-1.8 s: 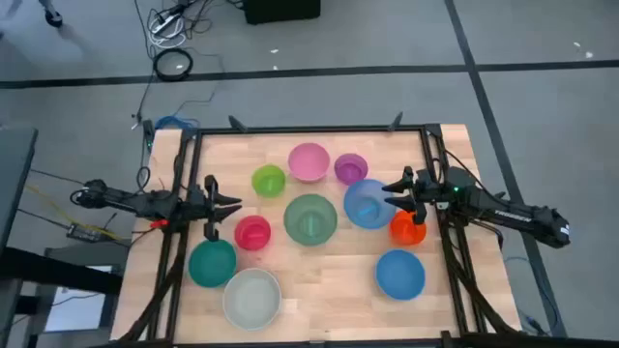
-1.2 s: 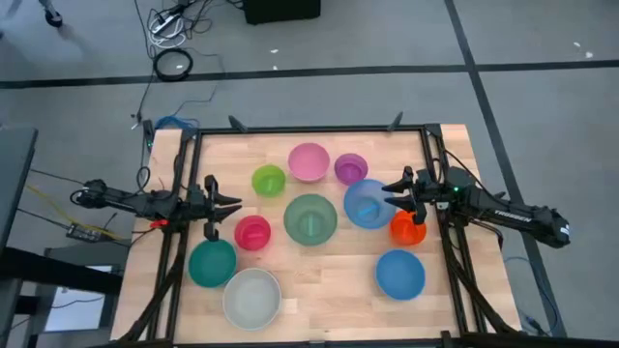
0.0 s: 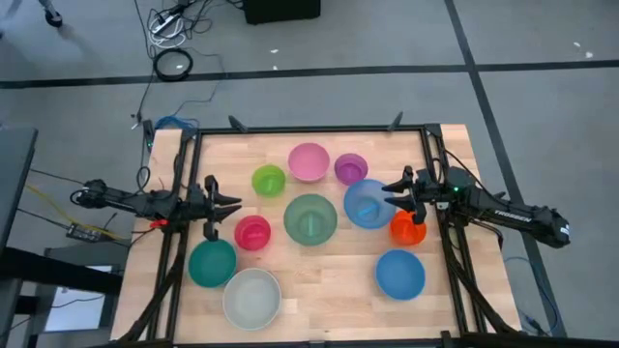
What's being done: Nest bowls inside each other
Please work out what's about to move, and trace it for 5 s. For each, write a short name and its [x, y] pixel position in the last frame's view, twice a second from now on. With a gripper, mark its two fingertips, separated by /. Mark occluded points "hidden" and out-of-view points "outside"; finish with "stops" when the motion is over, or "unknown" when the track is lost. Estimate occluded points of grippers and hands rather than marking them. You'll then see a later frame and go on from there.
translucent blue bowl: [369, 204] [369, 204] [369, 204] [369, 204] [369, 204] [369, 204] [369, 204] [369, 204] [369, 204] [364, 207] [318, 207]
robot's left gripper: [241, 202]/[242, 207] [231, 188]/[231, 193] [219, 175]/[220, 180] [238, 169]/[241, 175] [258, 175]/[260, 182] [261, 172]/[263, 178] [255, 177]/[256, 182] [240, 159]/[242, 165] [240, 157]/[242, 163] [240, 156]/[242, 162] [239, 151]/[241, 157]
robot's right gripper: [384, 199]/[382, 189] [391, 179]/[388, 172] [393, 174]/[391, 167] [393, 171]/[391, 164] [385, 168]/[387, 159] [402, 179]/[410, 172] [391, 194]/[401, 186] [386, 197]/[395, 191] [383, 197]/[389, 194] [377, 194]/[377, 194] [327, 188]/[327, 188]

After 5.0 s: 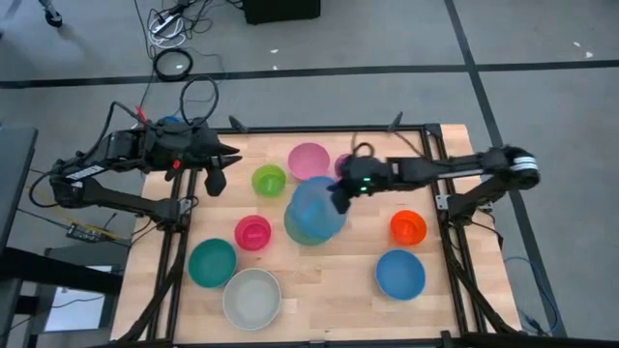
translucent blue bowl: [318, 207] [310, 214] [312, 218] [314, 222] stops
robot's left gripper: [239, 151]/[241, 157] [238, 152]/[240, 158] [238, 152]/[240, 158] [237, 153]/[240, 159] [237, 153]/[240, 159] [237, 153]/[239, 159] [232, 153]/[235, 159] [214, 174]/[216, 180] [222, 223]/[221, 228] [209, 247]/[209, 252] [210, 247]/[211, 253]
robot's right gripper: [327, 188]/[327, 188] [321, 195]/[321, 195] [324, 200]/[325, 200] [323, 202]/[324, 201] [324, 191]/[329, 185] [320, 198]/[322, 195] [328, 166]/[330, 163] [368, 200]/[372, 193] [390, 222]/[395, 216] [385, 222]/[390, 216] [324, 254]/[325, 247]

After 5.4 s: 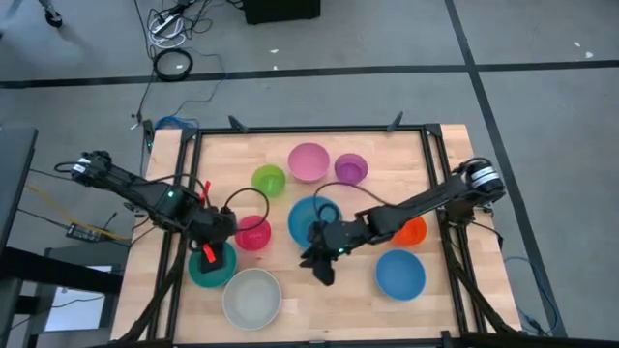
gray bowl: [252, 299] [252, 299] [252, 299] [252, 299] [252, 299] [252, 299] [255, 301] [262, 310] [275, 297] [295, 247] [311, 231]
robot's left gripper: [223, 250]/[224, 255] [220, 293]/[221, 297] [215, 319]/[216, 322] [217, 318]/[218, 321] [219, 316]/[219, 320] [219, 316]/[220, 320] [220, 315]/[221, 319] [221, 315]/[221, 319] [223, 314]/[222, 318] [237, 300]/[236, 305] [252, 282]/[251, 288]
robot's right gripper: [301, 267]/[302, 260] [284, 283]/[286, 275] [277, 288]/[281, 278] [275, 288]/[279, 276] [277, 289]/[281, 278] [276, 291]/[280, 280] [275, 294]/[279, 283] [276, 299]/[279, 290] [275, 291]/[275, 291] [308, 223]/[308, 223] [321, 201]/[321, 201]

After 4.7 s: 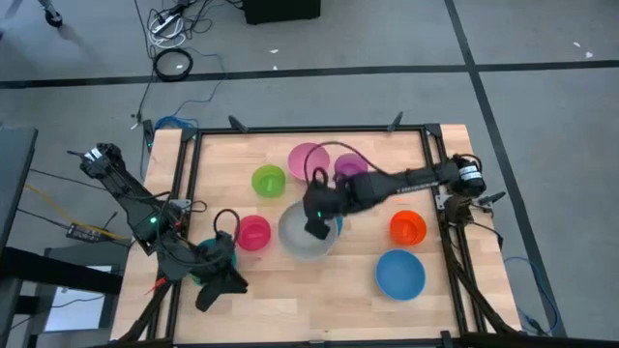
translucent blue bowl: [315, 222] [313, 232] stops
translucent green bowl: [315, 222] [313, 232] stops
opaque blue bowl: [400, 275] [400, 275] [400, 275] [400, 275] [400, 275] [400, 275] [400, 275] [400, 275] [400, 275] [403, 278] [377, 256]
robot's left gripper: [247, 286]/[247, 291] [252, 283]/[251, 288] [260, 245]/[260, 252] [234, 215]/[235, 222] [206, 237]/[204, 244] [211, 226]/[210, 232] [212, 222]/[211, 228] [213, 220]/[212, 226] [214, 218]/[214, 225] [215, 217]/[214, 224] [226, 215]/[225, 221]
robot's right gripper: [318, 205]/[318, 205] [323, 209]/[324, 208] [334, 201]/[339, 190] [383, 184]/[391, 175] [384, 201]/[392, 194] [390, 227]/[398, 221] [405, 255]/[412, 247] [415, 267]/[424, 257] [413, 269]/[421, 260] [417, 266]/[417, 266] [400, 244]/[400, 244]

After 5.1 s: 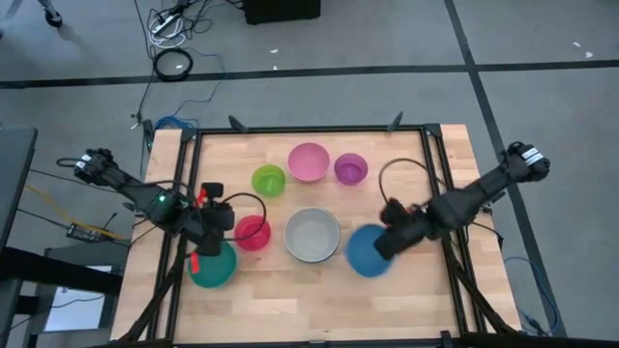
opaque blue bowl: [370, 250] [322, 222] [318, 232] stops
teal bowl: [212, 263] [212, 263] [212, 263] [212, 263] [212, 263] [212, 263] [212, 263] [213, 265] [224, 259] [276, 221] [296, 224]
robot's left gripper: [231, 214]/[231, 221] [243, 197]/[244, 204] [239, 186]/[241, 193] [215, 197]/[216, 204] [206, 226]/[206, 232] [206, 233]/[206, 240] [204, 239]/[204, 247] [208, 243]/[208, 250] [224, 244]/[224, 244] [273, 191]/[273, 191] [301, 199]/[301, 199]
robot's right gripper: [385, 236]/[385, 236] [333, 209]/[333, 209] [328, 216]/[329, 214] [340, 197]/[345, 189] [358, 199]/[363, 191] [355, 214]/[362, 205] [353, 218]/[361, 208] [354, 218]/[361, 208] [358, 216]/[365, 206] [367, 196]/[374, 187] [373, 192]/[381, 183]

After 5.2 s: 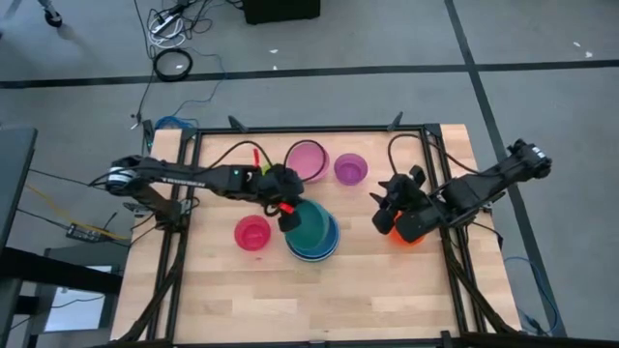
light pink bowl: [309, 162] [309, 162] [309, 162] [309, 162] [309, 162] [309, 162] [309, 162] [308, 164] [308, 176] [308, 191] [308, 206]
robot's left gripper: [300, 199]/[301, 201] [301, 205]/[303, 211] [295, 188]/[296, 195] [258, 158]/[260, 166] [250, 155]/[252, 162] [247, 156]/[250, 164] stops
robot's right gripper: [371, 194]/[378, 185] [367, 201]/[374, 192] [359, 181]/[367, 173] [329, 158]/[335, 150] [288, 168]/[295, 159] [297, 177]/[304, 167] [298, 180]/[305, 171] [301, 185]/[308, 175] [306, 178]/[307, 176] [301, 175]/[301, 175] [309, 231]/[309, 231]

